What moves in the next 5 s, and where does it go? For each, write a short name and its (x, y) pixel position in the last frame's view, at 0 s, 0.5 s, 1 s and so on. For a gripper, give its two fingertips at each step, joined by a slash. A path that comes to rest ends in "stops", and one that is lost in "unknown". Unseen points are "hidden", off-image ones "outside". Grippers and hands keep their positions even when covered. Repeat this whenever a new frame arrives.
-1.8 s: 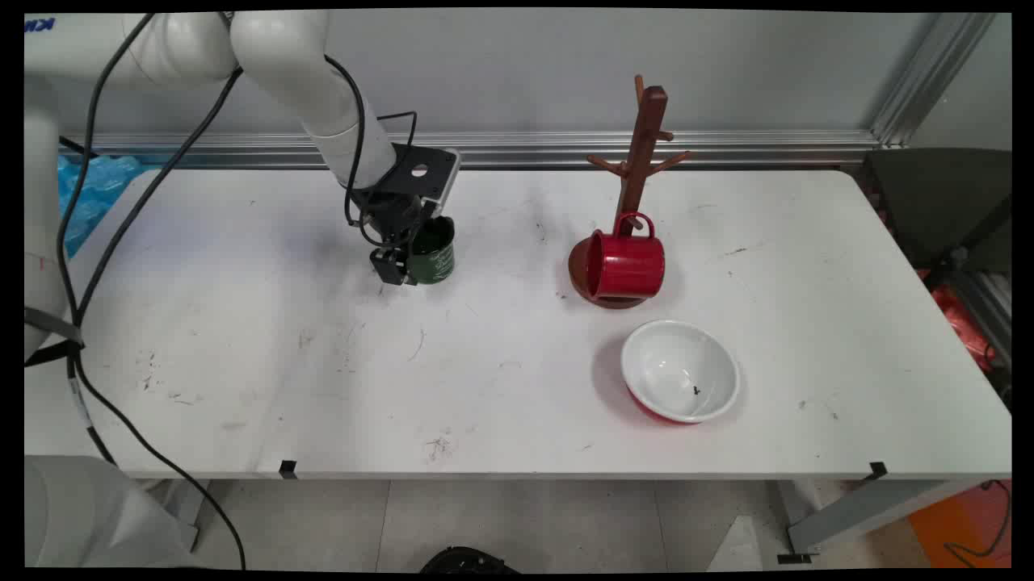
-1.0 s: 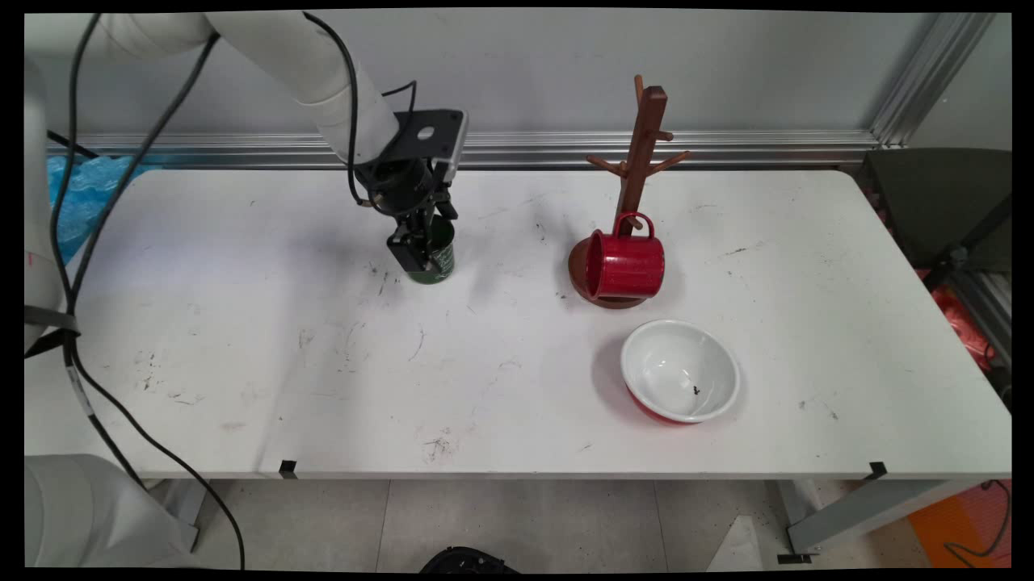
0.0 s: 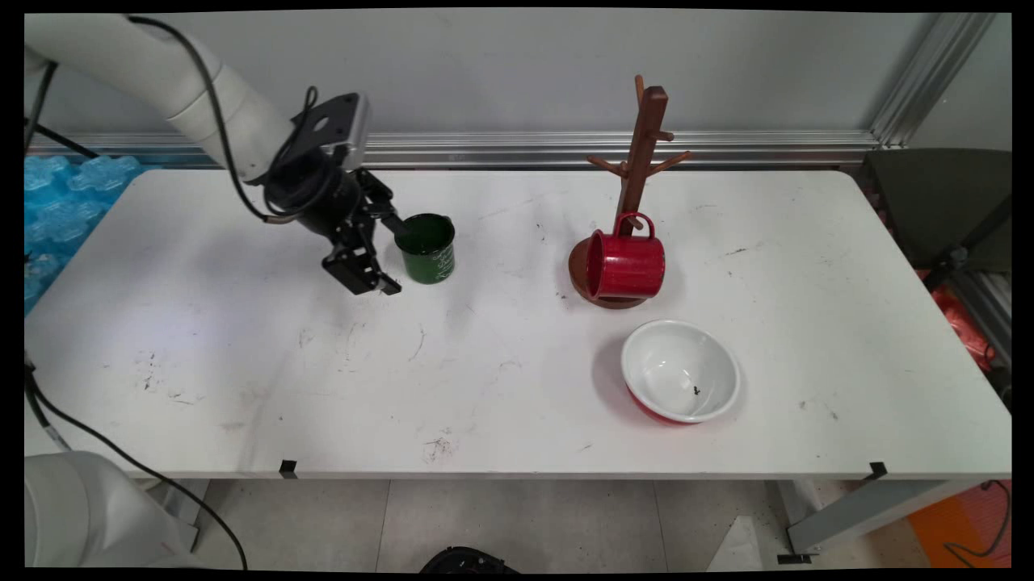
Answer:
black two-finger gripper: (397, 290)/(406, 232) (412, 288)/(416, 231) (426, 285)/(426, 230) (490, 281)/(484, 230) (552, 286)/(539, 237) (586, 287)/(573, 247) (607, 286)/(596, 258) (615, 289)/(602, 262) (619, 290)/(606, 264) (620, 288)/(610, 268) (620, 286)/(612, 273)

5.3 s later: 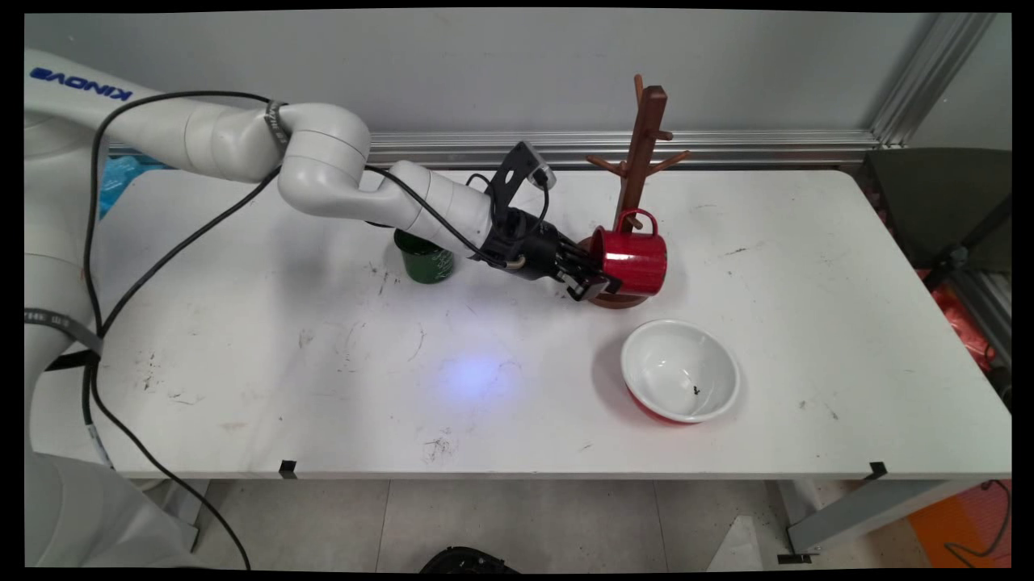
red mug: (628, 260) (623, 252) (607, 260) (590, 267) (552, 276) (500, 284) (459, 280) (439, 283) (425, 288) (417, 298) (418, 308)
black two-finger gripper: (620, 284)/(614, 276) (614, 278)/(608, 270) (595, 287)/(590, 279) (576, 293)/(572, 285) (532, 301)/(530, 293) (474, 306)/(475, 298) (431, 299)/(434, 293) (412, 302)/(416, 296) (399, 308)/(404, 301) (393, 317)/(398, 311) (387, 338)/(403, 313)

